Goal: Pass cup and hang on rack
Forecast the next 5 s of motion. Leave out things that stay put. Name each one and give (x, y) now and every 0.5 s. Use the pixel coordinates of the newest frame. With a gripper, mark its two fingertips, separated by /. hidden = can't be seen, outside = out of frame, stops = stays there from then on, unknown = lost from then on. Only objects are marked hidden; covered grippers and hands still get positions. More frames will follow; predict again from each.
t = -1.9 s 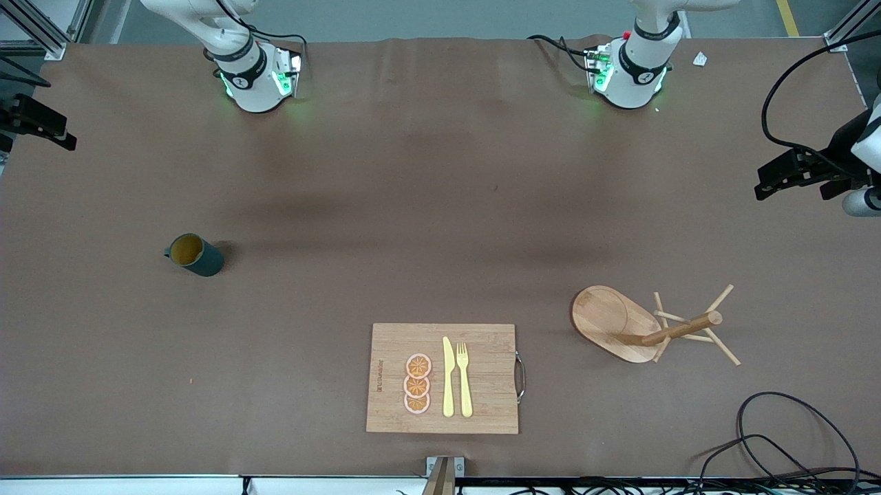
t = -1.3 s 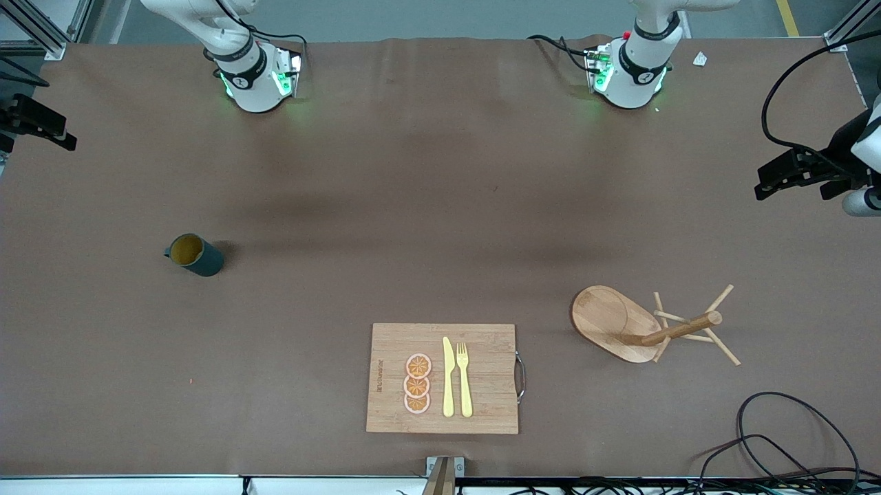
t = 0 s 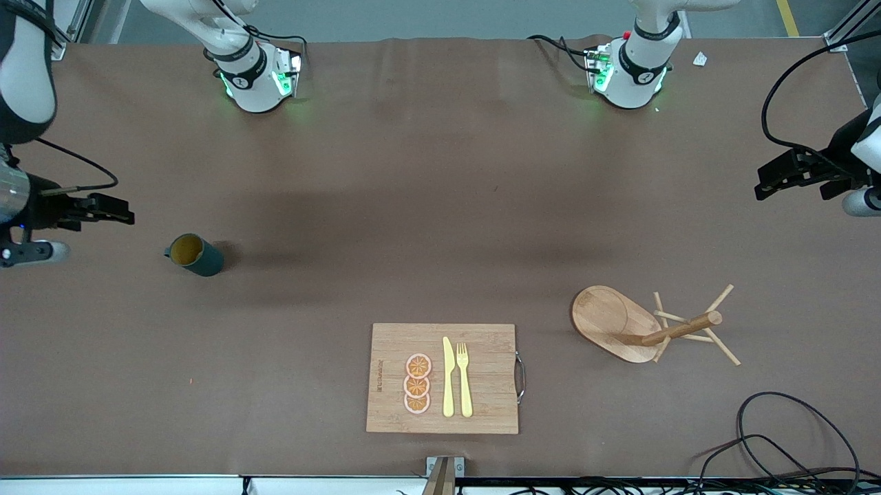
dark teal cup: (195, 254) (195, 254) (196, 254) (200, 251) (213, 243) (270, 232) (364, 231) (415, 236) (439, 236) stops
robot's left gripper: (760, 195)/(820, 194) (760, 195)/(820, 194) (760, 195)/(820, 194) (760, 195)/(820, 194) (760, 195)/(820, 194) (760, 195)/(820, 194) (760, 195)/(821, 194) (763, 196)/(823, 195) (761, 208)/(820, 206) (731, 205)/(786, 195) (660, 188)/(711, 168)
robot's right gripper: (81, 226)/(131, 219) (118, 262)/(157, 240) (158, 271)/(188, 249) (180, 264)/(191, 255) (187, 252)/(189, 252) (256, 236)/(257, 235) (351, 231)/(352, 231) (404, 243)/(406, 243) (426, 240)/(427, 240) (422, 242)/(440, 237) (409, 243)/(445, 232)

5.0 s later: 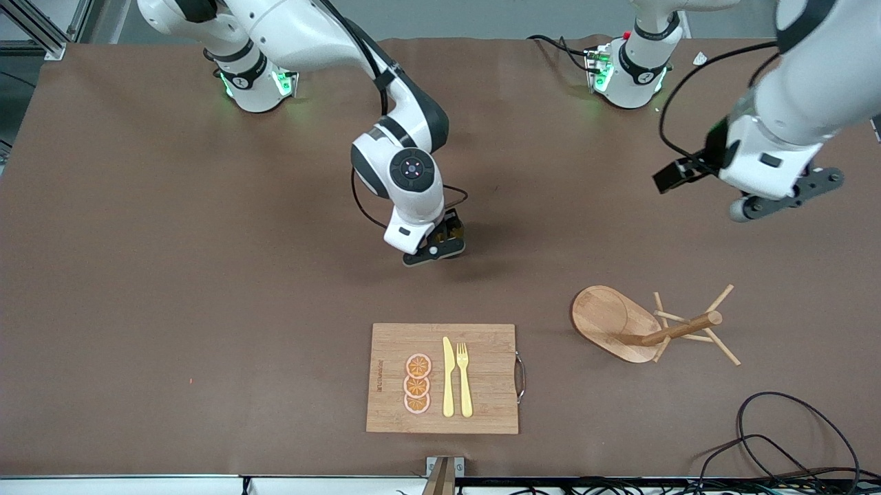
dark teal cup: (445, 235) (445, 235) (445, 235) (445, 235) (445, 235) (445, 235) (445, 235) (445, 236) (441, 244) (458, 259) (486, 279)
robot's left gripper: (664, 189)/(715, 169) (595, 167)/(641, 140) (518, 160)/(557, 128) (453, 197)/(480, 166) (425, 220)/(450, 194) (408, 231)/(431, 208) (416, 244)/(438, 221) (422, 246)/(435, 232) (424, 245)/(429, 240) (425, 251)/(431, 244) (448, 259)/(453, 250)
robot's right gripper: (410, 243)/(446, 233) (283, 252)/(327, 250) (137, 249)/(184, 250) (84, 227)/(135, 230) (69, 225)/(121, 227) (68, 222)/(122, 223) (78, 210)/(130, 211) (60, 177)/(114, 178) (44, 155)/(101, 155) (35, 154)/(92, 156) (29, 150)/(86, 151)

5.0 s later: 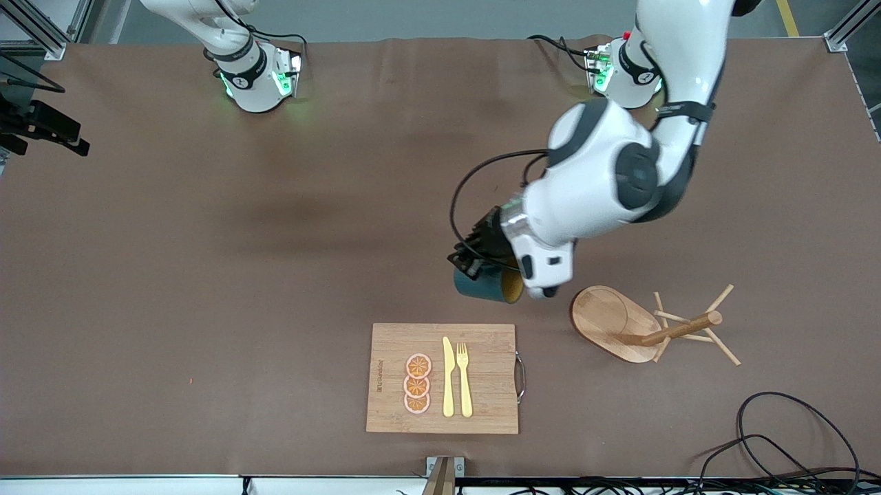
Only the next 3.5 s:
dark teal cup: (489, 281) (556, 301) (605, 299) (640, 299) (655, 299) (654, 314) (604, 330) (565, 332)
robot's left gripper: (451, 261)/(456, 252) (530, 278)/(532, 268) (598, 271)/(599, 263) (632, 274)/(633, 266) (651, 272)/(651, 265) (658, 275)/(658, 266) (670, 286)/(668, 262) (699, 268)/(707, 244)

